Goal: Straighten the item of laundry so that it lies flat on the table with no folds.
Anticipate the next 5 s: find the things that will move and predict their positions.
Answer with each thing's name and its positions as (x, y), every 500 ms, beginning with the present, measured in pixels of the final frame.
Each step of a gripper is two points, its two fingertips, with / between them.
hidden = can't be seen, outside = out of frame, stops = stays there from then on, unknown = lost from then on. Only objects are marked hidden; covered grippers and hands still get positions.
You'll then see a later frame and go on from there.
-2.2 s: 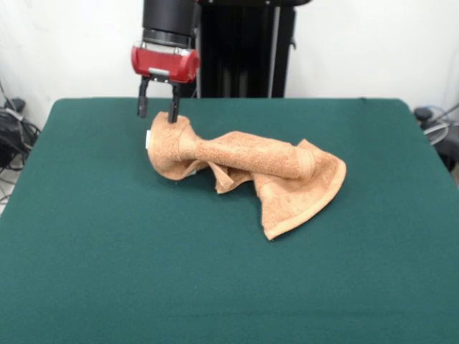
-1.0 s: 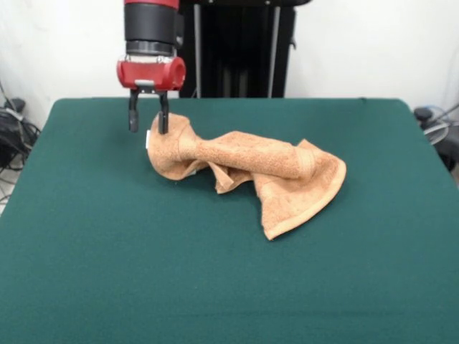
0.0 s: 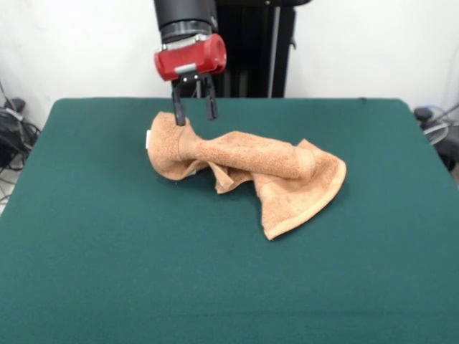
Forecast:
gripper: (211, 117)/(188, 122) (214, 116)/(191, 120) (206, 113)/(183, 117) (194, 94)/(171, 96) (198, 82)/(175, 82) (203, 80)/(181, 80) (219, 55)/(194, 55) (254, 28)/(227, 27) (271, 43)/(245, 43) (247, 65)/(222, 63) (226, 75)/(203, 71)

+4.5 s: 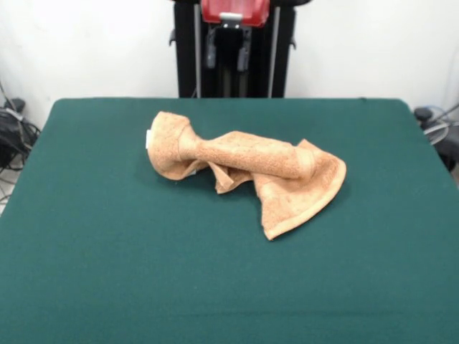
gripper: (242, 68)/(218, 65) (225, 76)/(202, 71) (221, 77)/(197, 72) (204, 51)/(179, 47) (239, 44)/(213, 42) (282, 40)/(253, 40) (290, 31)/(260, 31) (311, 38)/(281, 39) (309, 60)/(280, 61) (287, 72)/(259, 72) (274, 89)/(247, 88)

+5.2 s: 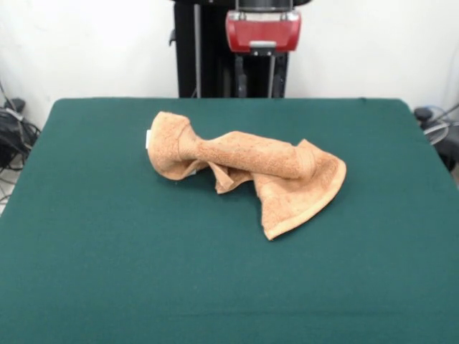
gripper: (275, 97)/(248, 97) (280, 110)/(254, 110) (280, 117)/(254, 118) (278, 119)/(253, 120) (274, 127)/(248, 128) (271, 138)/(246, 138) (264, 144)/(239, 145) (252, 148)/(228, 148) (251, 148)/(227, 149) (252, 147)/(228, 147) (250, 142)/(225, 143)

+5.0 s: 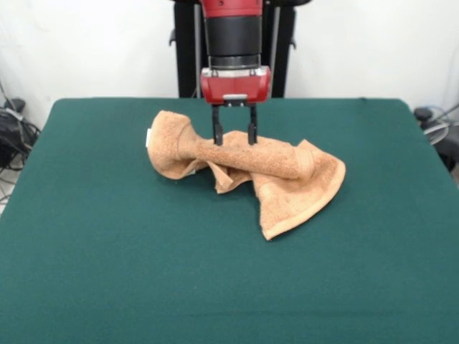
gripper: (251, 143)/(226, 143) (238, 134)/(212, 133) (234, 137)/(208, 138) (251, 145)/(227, 151) (279, 148)/(258, 157) (281, 155)/(261, 166) (276, 154)/(256, 166) (289, 152)/(270, 165) (297, 152)/(280, 165) (301, 152)/(285, 166) (303, 152)/(287, 166)

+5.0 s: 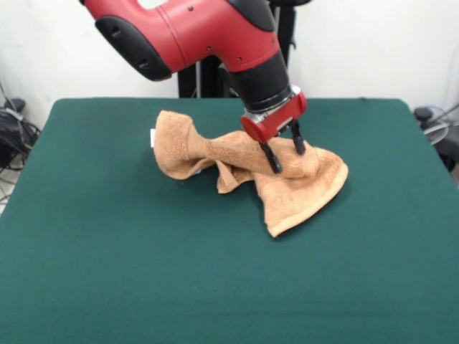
orange towel: (254, 168) (256, 168) (259, 168) (273, 167) (287, 158) (273, 144) (241, 123) (228, 95) (217, 84) (218, 83) (222, 87)
gripper: (303, 152)/(287, 166) (296, 159)/(296, 159) (301, 158)/(301, 158) (315, 146)/(315, 146) (313, 119)/(313, 119) (288, 84)/(287, 84) (258, 57)/(258, 57) (243, 29)/(243, 29) (234, 12)/(234, 12) (234, 11)/(234, 11) (240, 14)/(240, 14)

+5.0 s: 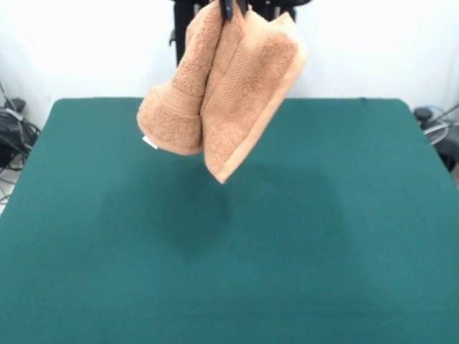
orange towel: (222, 87) (218, 182) stops
gripper: (241, 14)/(241, 14) (259, 10)/(229, 21) (257, 9)/(227, 19) (264, 16)/(234, 26) (285, 59)/(258, 68) (271, 78)/(245, 86) (257, 81)/(231, 89) (263, 82)/(238, 90) (272, 83)/(247, 91) (272, 69)/(244, 77) (272, 64)/(243, 72)

